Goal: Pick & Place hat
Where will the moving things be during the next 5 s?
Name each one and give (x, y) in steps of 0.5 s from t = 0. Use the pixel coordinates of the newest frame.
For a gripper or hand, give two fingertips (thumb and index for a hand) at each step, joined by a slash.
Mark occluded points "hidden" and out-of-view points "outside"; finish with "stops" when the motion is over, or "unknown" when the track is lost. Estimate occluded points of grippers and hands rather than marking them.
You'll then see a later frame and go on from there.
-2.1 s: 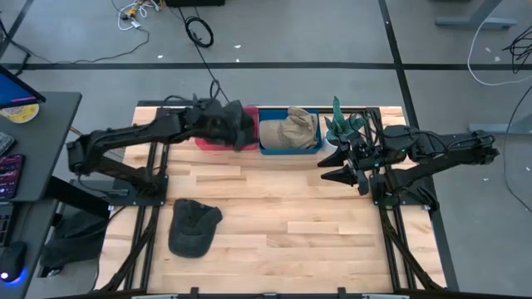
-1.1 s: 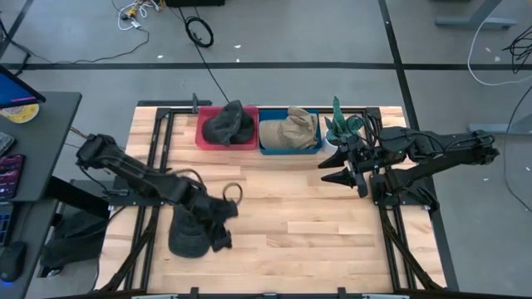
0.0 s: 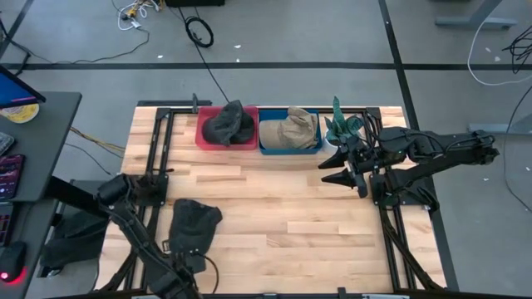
dark gray baseball cap: (194, 227) (194, 227) (193, 224) (191, 221) (191, 222) (192, 223) (192, 223) (192, 223) (191, 223) (189, 221) (187, 217)
robot's left gripper: (178, 263)/(180, 272) (184, 250)/(187, 269) (185, 242)/(186, 260) (186, 240)/(189, 252) (188, 246)/(188, 246) (190, 240)/(191, 241) (191, 253)/(195, 268) (186, 243)/(190, 257) (185, 243)/(190, 257) (184, 240)/(189, 254) (187, 240)/(188, 243)
robot's right gripper: (322, 180)/(319, 168) (316, 182)/(314, 171) (314, 182)/(312, 171) (312, 175)/(311, 165) (311, 172)/(310, 162) (311, 173)/(310, 162) (312, 174)/(310, 164) (312, 174)/(310, 164) (311, 172)/(309, 162) (310, 170)/(309, 160) (309, 165)/(309, 156)

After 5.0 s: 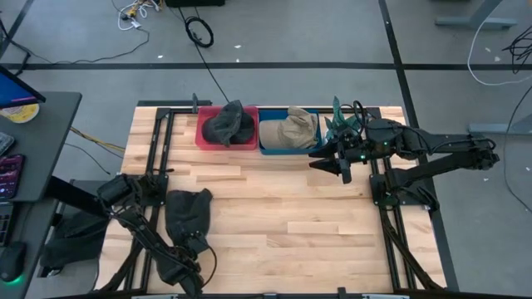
dark gray baseball cap: (187, 217) (190, 215) (190, 215) (190, 215) (190, 215) (191, 218) (207, 189) (234, 159) (238, 132) (241, 113) (237, 111)
robot's left gripper: (187, 240)/(188, 243) (194, 241)/(194, 241) (198, 222)/(202, 226) (188, 208)/(202, 215) (187, 213)/(200, 220) (197, 217)/(198, 218) (209, 199)/(209, 199) (231, 169)/(231, 169) (230, 133)/(230, 134) (235, 122)/(235, 122) (233, 109)/(233, 109)
robot's right gripper: (309, 165)/(309, 156) (309, 165)/(309, 156) (310, 167)/(309, 158) (311, 169)/(309, 160) (311, 169)/(309, 160) (311, 169)/(309, 160) (310, 168)/(309, 159) (310, 166)/(309, 156) (310, 166)/(308, 156) (309, 162)/(308, 153) (307, 153)/(309, 144)

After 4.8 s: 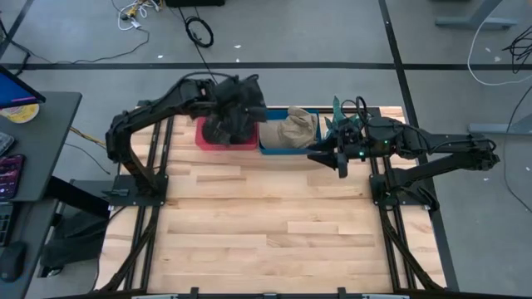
dark gray baseball cap: (241, 109) (231, 114) (223, 118) (223, 117) (226, 120) stops
human hand: outside outside outside (184, 296)/(172, 292) (192, 292)/(183, 283) (189, 293)/(185, 285) (186, 294)/(187, 286) (183, 295)/(188, 286) (187, 294)/(191, 285) (189, 293)/(179, 283) outside
robot's left gripper: (236, 113)/(236, 114) (228, 108)/(228, 108) (217, 116)/(217, 116) (216, 119)/(216, 119) (222, 122)/(222, 122) (214, 126)/(214, 126) (213, 132)/(213, 132) (217, 132)/(217, 132) (219, 132)/(219, 132) (220, 126)/(218, 130) (224, 121)/(220, 130)
robot's right gripper: (308, 157)/(308, 148) (307, 146)/(310, 139) (307, 142)/(310, 134) (307, 132)/(311, 125) (308, 125)/(313, 120) (301, 128)/(306, 123) stops

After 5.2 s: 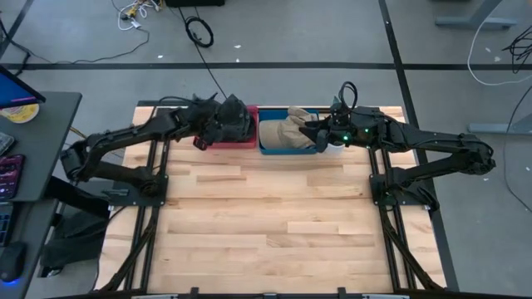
robot's left gripper: (224, 118)/(220, 128) (231, 124)/(230, 135) (250, 141)/(251, 149) (254, 152)/(254, 153) (249, 161)/(249, 161) (212, 147)/(212, 147) (180, 142)/(180, 142) (162, 143)/(162, 143) (159, 146)/(159, 146) (171, 152)/(171, 152) (179, 156)/(179, 156)
robot's right gripper: (299, 128)/(304, 124) (299, 132)/(304, 126) (312, 139)/(317, 132) (319, 143)/(324, 133) stops

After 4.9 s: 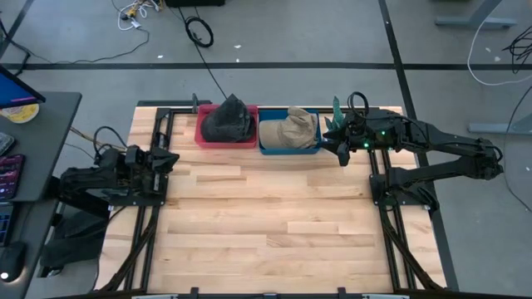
robot's left gripper: (178, 156)/(178, 156) (189, 161)/(189, 161) (194, 163)/(194, 163) (192, 162)/(192, 162) (193, 163)/(193, 163) (201, 169)/(201, 169) (207, 174)/(207, 175) stops
robot's right gripper: (318, 144)/(323, 136) (318, 144)/(323, 136) (318, 144)/(323, 137) (318, 144)/(323, 137) (318, 144)/(323, 136) (318, 144)/(323, 137) (319, 145)/(323, 137) (319, 144)/(323, 138) (319, 144)/(323, 138) (328, 142)/(328, 142) (342, 148)/(342, 148)

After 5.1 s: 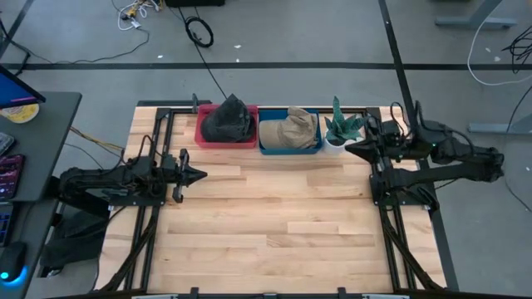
robot's right gripper: (344, 149)/(344, 149) (371, 149)/(371, 149) (370, 154)/(370, 154) (366, 151)/(366, 151) (360, 152)/(360, 152) (349, 155)/(348, 154) (339, 166)/(339, 165) (333, 172)/(333, 172) stops

